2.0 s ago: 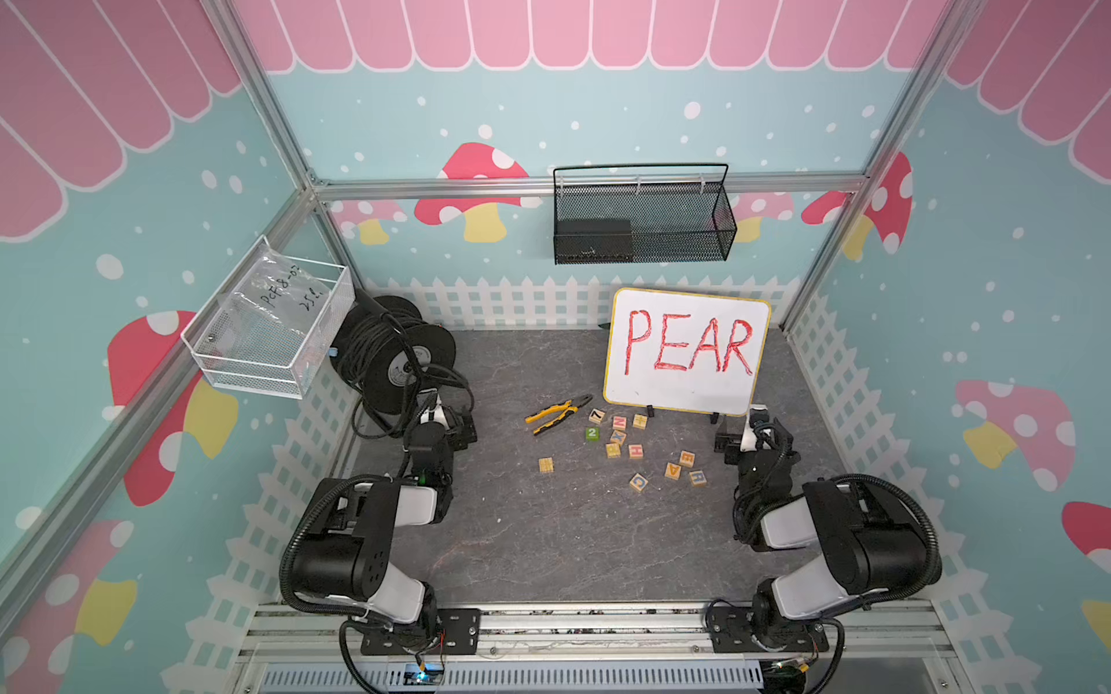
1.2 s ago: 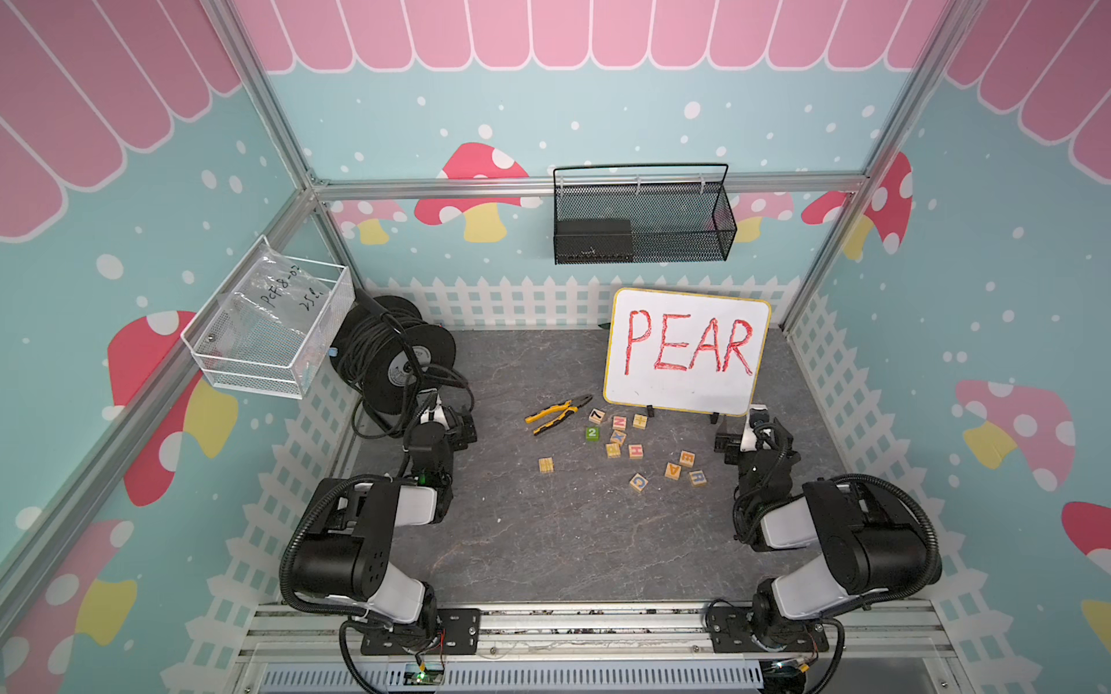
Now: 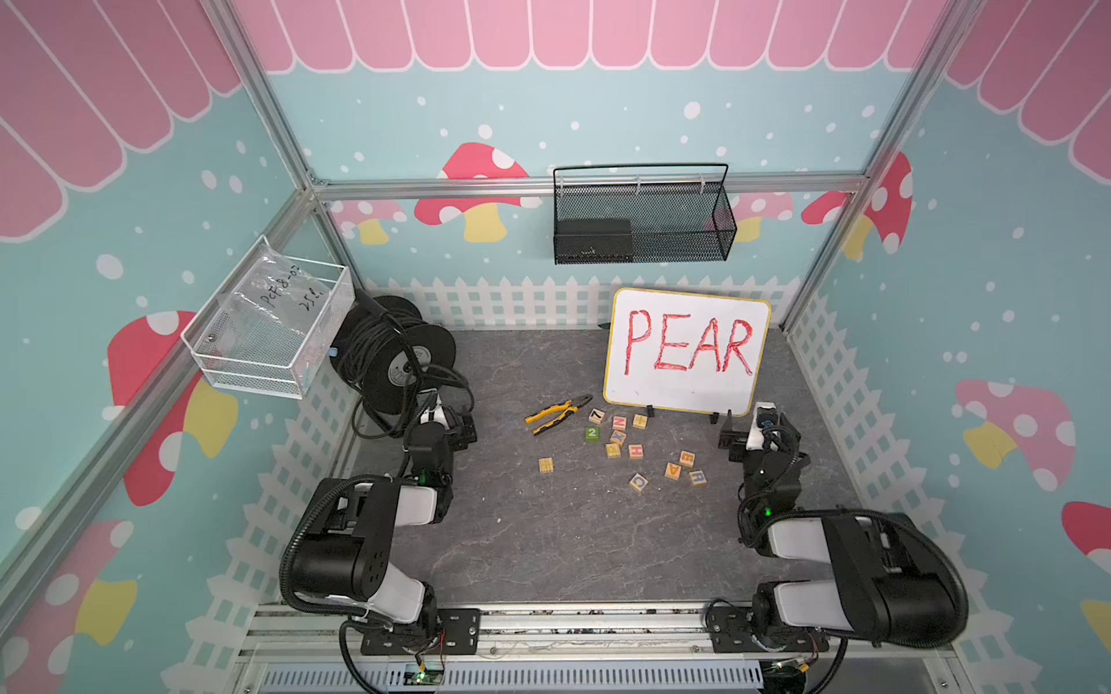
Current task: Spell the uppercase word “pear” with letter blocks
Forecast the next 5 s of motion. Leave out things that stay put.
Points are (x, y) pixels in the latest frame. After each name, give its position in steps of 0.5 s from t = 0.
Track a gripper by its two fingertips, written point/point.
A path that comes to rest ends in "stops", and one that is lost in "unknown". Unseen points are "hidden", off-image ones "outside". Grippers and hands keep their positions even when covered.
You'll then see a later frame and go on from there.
left gripper: (465, 411)/(425, 411) (468, 398)/(429, 397) (509, 423)/(490, 410) (585, 512)/(602, 477) (602, 509)/(616, 473) (622, 488)/(626, 463) (627, 476)/(620, 453) (627, 467)/(612, 447) (623, 460)/(607, 445) stops
right gripper: (729, 411)/(771, 413) (721, 404)/(760, 406) (690, 426)/(720, 437) (664, 459)/(682, 492) (658, 466)/(677, 499) (656, 467)/(676, 498) (683, 443)/(696, 473) (704, 433)/(711, 462) (709, 436)/(716, 466) stops

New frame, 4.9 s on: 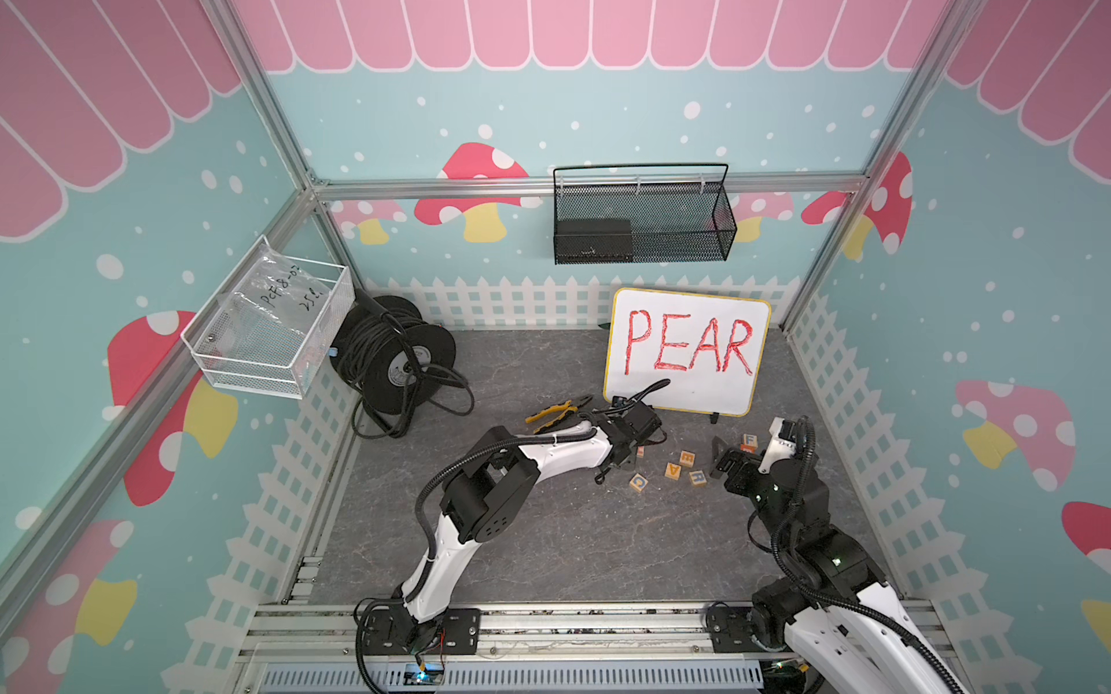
left gripper: (620, 455)/(606, 448) (619, 456)/(605, 449) (609, 473)/(596, 464) (585, 514)/(573, 507) (573, 531)/(561, 522) (581, 527)/(570, 515) (580, 519)/(575, 495) (586, 515)/(567, 502) (590, 516)/(563, 519) (593, 514)/(562, 524) (595, 508)/(562, 514)
right gripper: (713, 439)/(719, 470) (715, 443)/(718, 476) (718, 444)/(719, 477) (711, 443)/(712, 476) (699, 440)/(701, 473) (695, 437)/(697, 470) (688, 435)/(693, 469) (682, 440)/(687, 476) (679, 447)/(687, 485) stops

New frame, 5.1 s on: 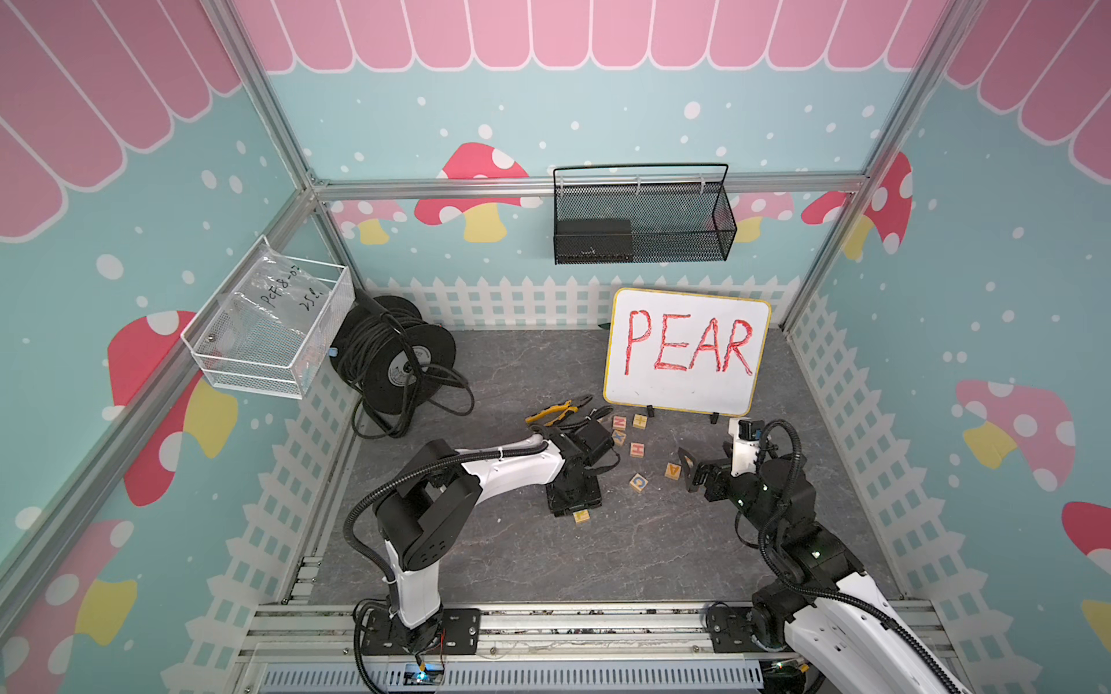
left gripper: (595, 507)/(562, 512) (597, 517)/(564, 515) (590, 521)/(560, 519) (589, 518)/(567, 511) (592, 510)/(581, 495) (595, 503)/(594, 479) (592, 497)/(598, 469) (588, 491)/(599, 461) (583, 486)/(594, 455) stops
right gripper: (679, 449)/(689, 489) (679, 451)/(689, 489) (679, 452)/(688, 491) (679, 450)/(687, 488) (680, 446)/(686, 482) (680, 442)/(686, 477) (679, 447)/(690, 472) (676, 455)/(694, 467) stops

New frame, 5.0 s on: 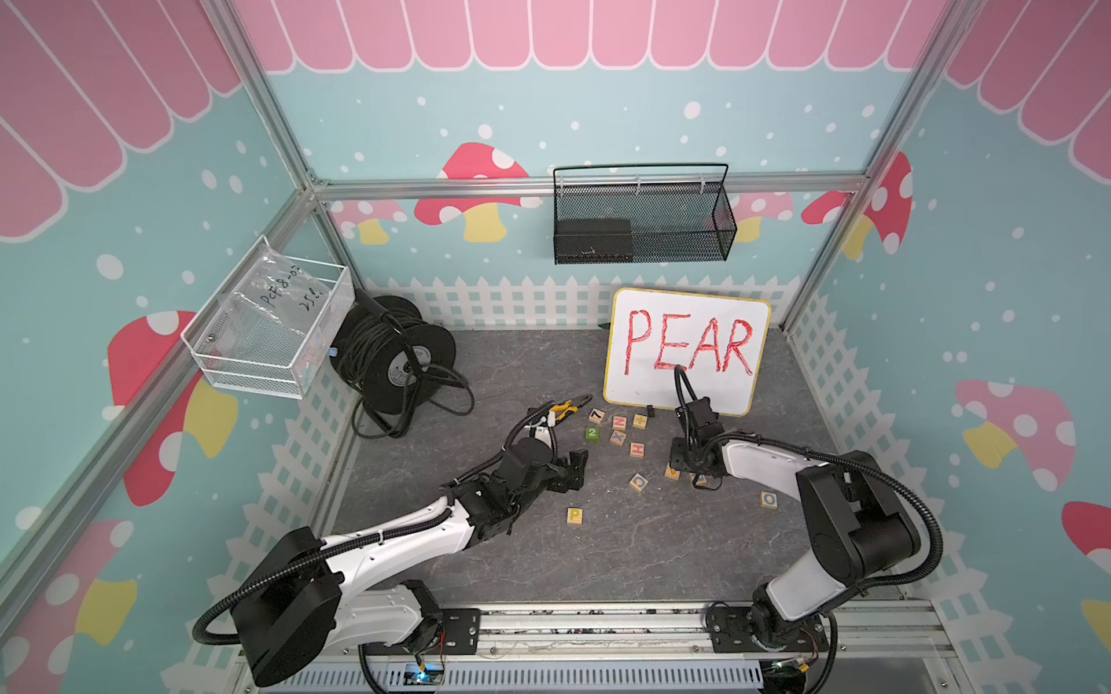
wooden block with orange E: hidden hidden hidden (602, 481) hidden hidden hidden hidden hidden (585, 519) (585, 519)
left gripper: (578, 484)/(588, 451) (570, 481)/(579, 447) (549, 481)/(558, 444) (529, 489)/(538, 451) stops
right gripper: (677, 458)/(694, 463) (666, 450)/(681, 455) (632, 456)/(646, 462) (598, 491)/(611, 496) (591, 518)/(603, 525) (588, 522)/(600, 527) (585, 522)/(597, 527) (583, 522)/(597, 527) (580, 520)/(595, 527) (585, 515)/(603, 524) (618, 489)/(636, 503)

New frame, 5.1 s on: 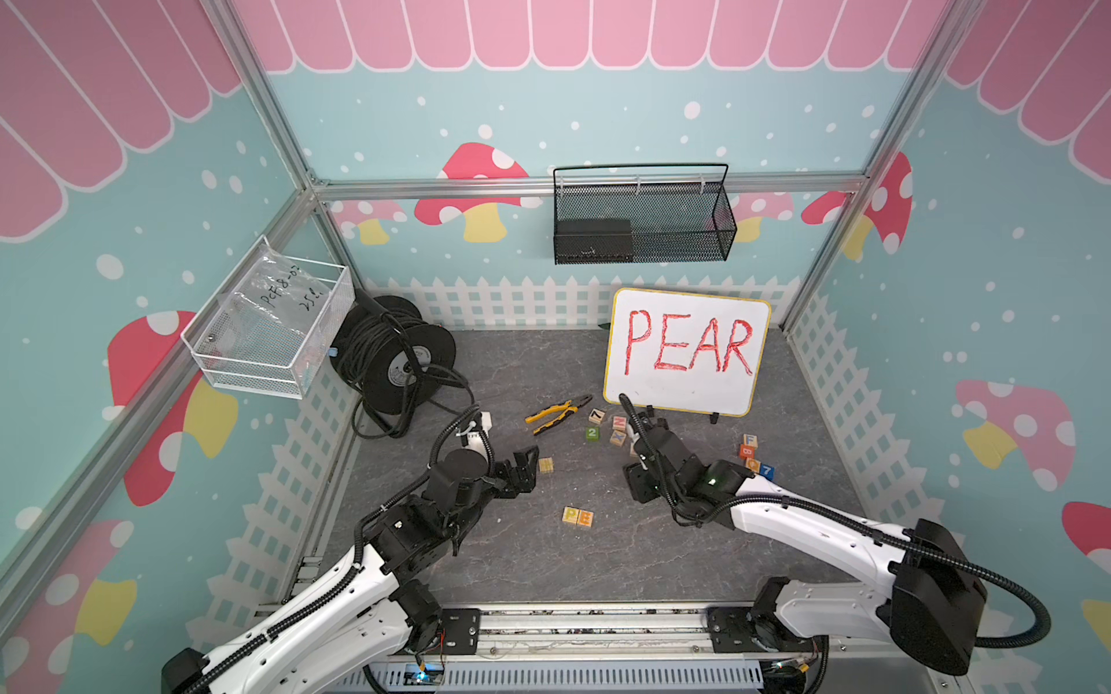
left gripper: (531, 486)/(538, 448) (551, 482)/(560, 447) (559, 479)/(569, 444) (557, 477)/(568, 442) stops
right gripper: (628, 481)/(646, 496) (660, 479)/(679, 490) (660, 476)/(682, 483) (660, 472)/(682, 477) (659, 466)/(674, 471) (638, 480)/(652, 486) (605, 518)/(619, 525) (597, 527)/(611, 534) (596, 529)/(610, 536) (600, 528)/(614, 529) (605, 524)/(619, 518)

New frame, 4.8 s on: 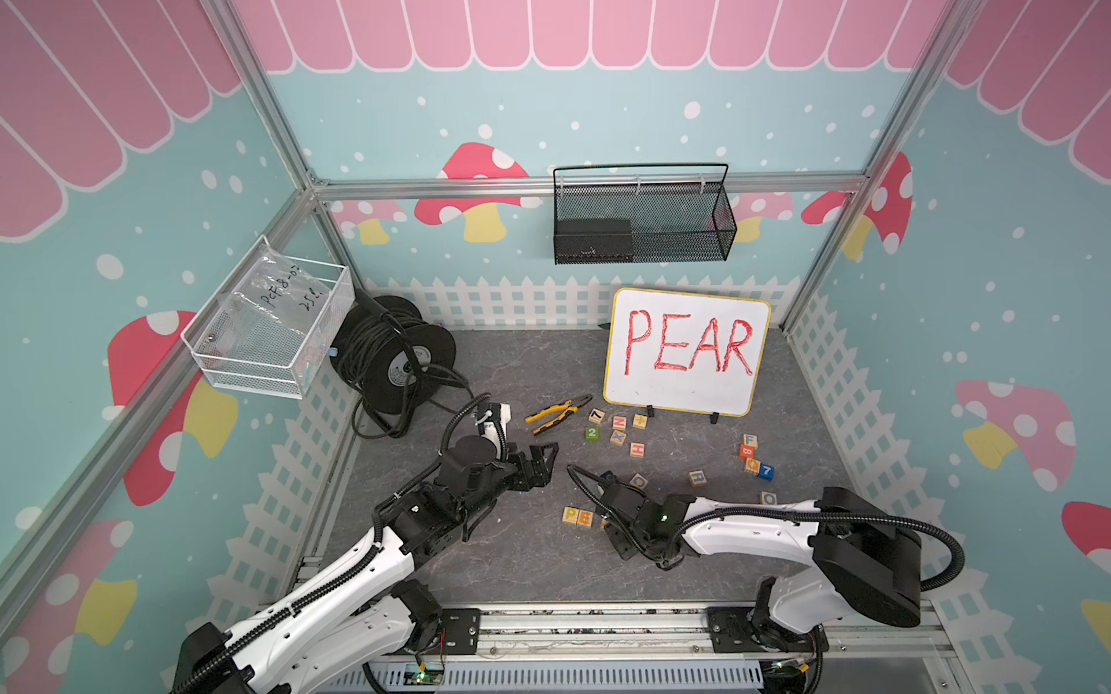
right gripper: (604, 526)/(618, 520) (606, 522)/(620, 514) (607, 514)/(625, 521) (609, 501)/(627, 522) (606, 501)/(615, 524) (600, 505)/(604, 526) (598, 506)/(601, 526) (595, 507)/(599, 526) (594, 507)/(599, 526) (590, 507)/(595, 526) (584, 507)/(590, 526)

